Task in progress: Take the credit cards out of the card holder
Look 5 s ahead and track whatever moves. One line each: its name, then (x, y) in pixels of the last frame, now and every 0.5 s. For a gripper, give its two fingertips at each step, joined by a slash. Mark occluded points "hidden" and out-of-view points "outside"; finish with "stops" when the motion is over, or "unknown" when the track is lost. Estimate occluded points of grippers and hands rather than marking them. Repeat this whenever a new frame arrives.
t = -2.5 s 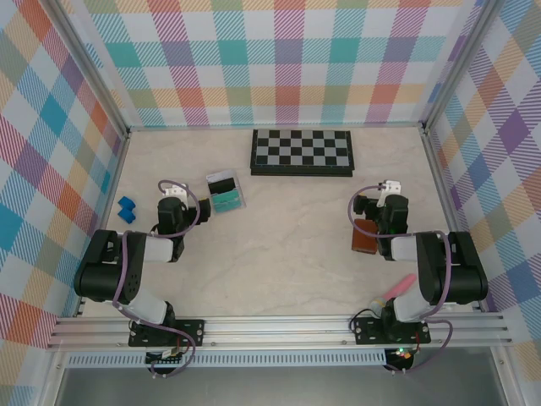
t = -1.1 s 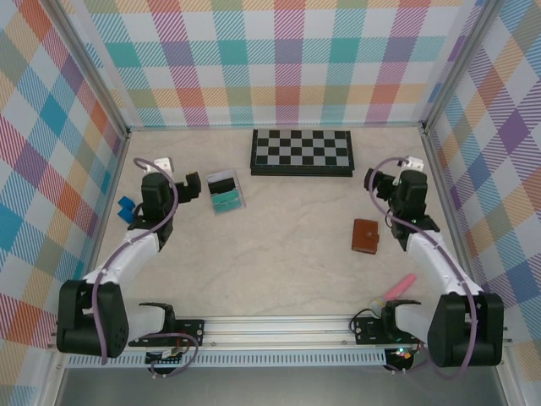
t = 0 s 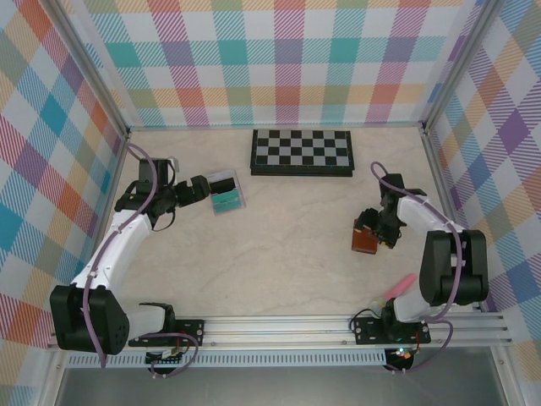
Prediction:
brown leather card holder: (365, 236) (354, 234) (291, 243) (287, 244) (284, 245) (282, 245) (281, 245) (281, 244) (281, 244) (280, 241) (280, 235)
robot's left gripper: (176, 196)/(203, 187) (181, 196)/(207, 187) (196, 204)/(218, 193) (239, 239)/(253, 228) (256, 245)/(264, 238) (262, 248)/(268, 242) (266, 249)/(272, 243) (268, 248)/(274, 242) (268, 248)/(273, 243) (270, 246)/(273, 243) (270, 236)/(271, 236)
robot's right gripper: (360, 230)/(380, 242) (348, 233)/(366, 241) (289, 242)/(307, 246) (283, 246)/(300, 249) (284, 251)/(295, 254) (289, 240)/(300, 243) (287, 241)/(294, 243) (285, 242)/(292, 244) (285, 242)/(291, 244) (283, 241)/(290, 244) (283, 233)/(297, 235)

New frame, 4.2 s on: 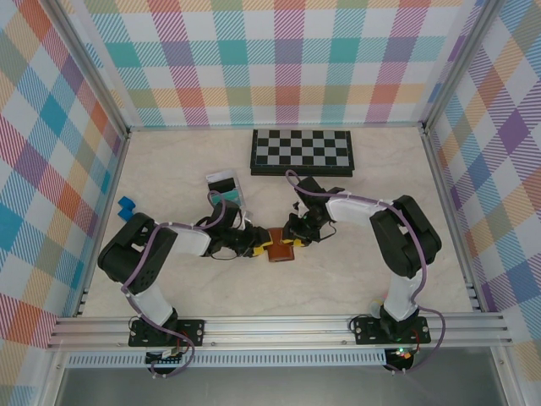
brown leather card holder: (281, 244) (280, 238) (279, 234) (277, 239) (278, 240) (275, 241) (270, 243) (262, 242) (250, 241) stops
robot's left gripper: (269, 248)/(273, 243) (271, 244)/(272, 243) (269, 235)/(270, 235) (269, 240)/(269, 240) (268, 241)/(268, 241) (264, 242)/(264, 242) (252, 242)/(265, 236) (225, 235)/(250, 221) (220, 249)/(244, 234) (215, 246)/(239, 230) (229, 243)/(243, 233)
robot's right gripper: (283, 242)/(289, 244) (284, 240)/(293, 243) (280, 235)/(293, 236) (276, 235)/(288, 237) (280, 236)/(292, 237) (292, 236)/(302, 237) (292, 237)/(292, 237) (272, 227)/(272, 227) (260, 226)/(260, 226) (266, 226)/(266, 226) (286, 229)/(286, 229)

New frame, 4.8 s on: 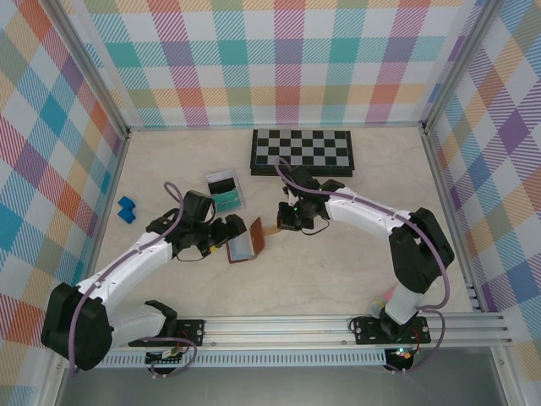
robot's left gripper: (221, 243)/(242, 230) (232, 242)/(246, 233) (237, 241)/(247, 234) (256, 239)/(264, 233) (260, 239)/(267, 234) (262, 239)/(263, 239) (246, 230)/(253, 225) (230, 238)/(240, 232) (232, 244)/(242, 238) (235, 245)/(245, 240) (243, 243)/(251, 238)
robot's right gripper: (280, 227)/(280, 227) (288, 233)/(288, 233) (288, 236)/(288, 236) (288, 239)/(288, 239) (285, 233)/(294, 235) (271, 244)/(272, 245) (273, 251)/(274, 251) stops

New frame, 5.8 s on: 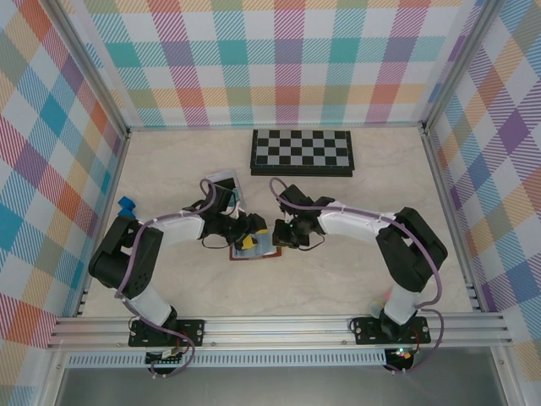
robot's left gripper: (257, 242)/(268, 231) (262, 240)/(273, 229) (255, 239)/(262, 233) (234, 244)/(245, 236) (238, 247)/(248, 239) (240, 247)/(250, 239) (246, 246)/(256, 238) (251, 241)/(259, 234) (265, 240)/(273, 234) (269, 239)/(272, 236) (243, 234)/(253, 228)

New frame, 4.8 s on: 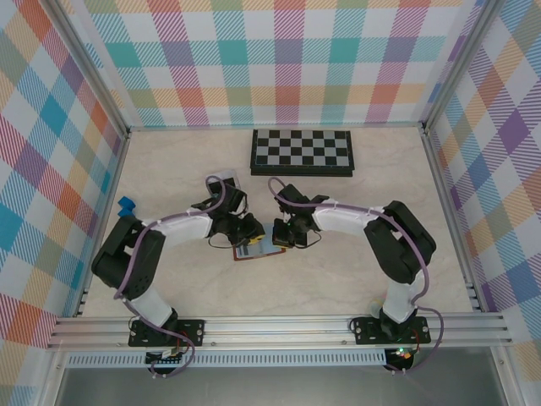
robot's left gripper: (260, 238)/(264, 236) (234, 242)/(247, 234) (238, 246)/(249, 239) (240, 247)/(250, 241) (243, 244)/(251, 240) (259, 236)/(267, 230) (262, 231)/(268, 225) (254, 232)/(258, 228) (253, 236)/(256, 233) stops
robot's right gripper: (276, 244)/(276, 245) (277, 246)/(277, 246) (277, 246)/(277, 246) (277, 246)/(277, 246) (277, 246)/(277, 246) (276, 245)/(277, 245) (290, 241)/(291, 241) (270, 229)/(270, 229) (274, 234)/(274, 234) (271, 235)/(271, 236) (270, 237)/(270, 237)

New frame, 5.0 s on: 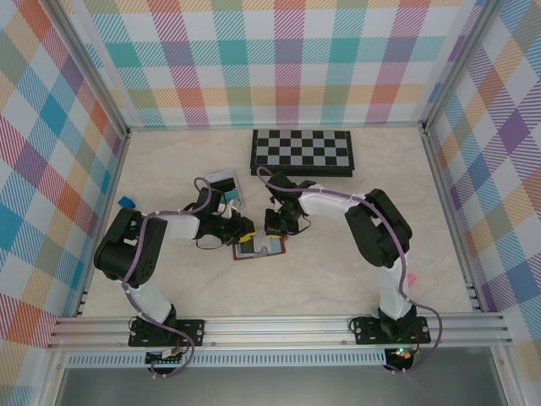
white printed card: (262, 240) (262, 240) (261, 240) (255, 242) (252, 226) (252, 209) (256, 194) (254, 184) (249, 177) (241, 171) (233, 165)
robot's left gripper: (255, 236)/(257, 233) (255, 236)/(257, 235) (254, 238)/(255, 237) (247, 238)/(248, 237) (235, 228)/(235, 228) (243, 203)/(243, 203) (247, 188)/(247, 188) (241, 184)/(244, 179) (245, 177)/(245, 177) (235, 169)/(235, 169) (228, 169)/(228, 169)
robot's right gripper: (270, 237)/(270, 237) (270, 237)/(270, 237) (270, 237)/(270, 237) (271, 237)/(271, 237) (268, 231)/(274, 232) (265, 199)/(276, 206) (262, 188)/(265, 192) (260, 182)/(260, 182) (259, 175)/(259, 175) (268, 184)/(283, 200) (284, 196)/(303, 212)

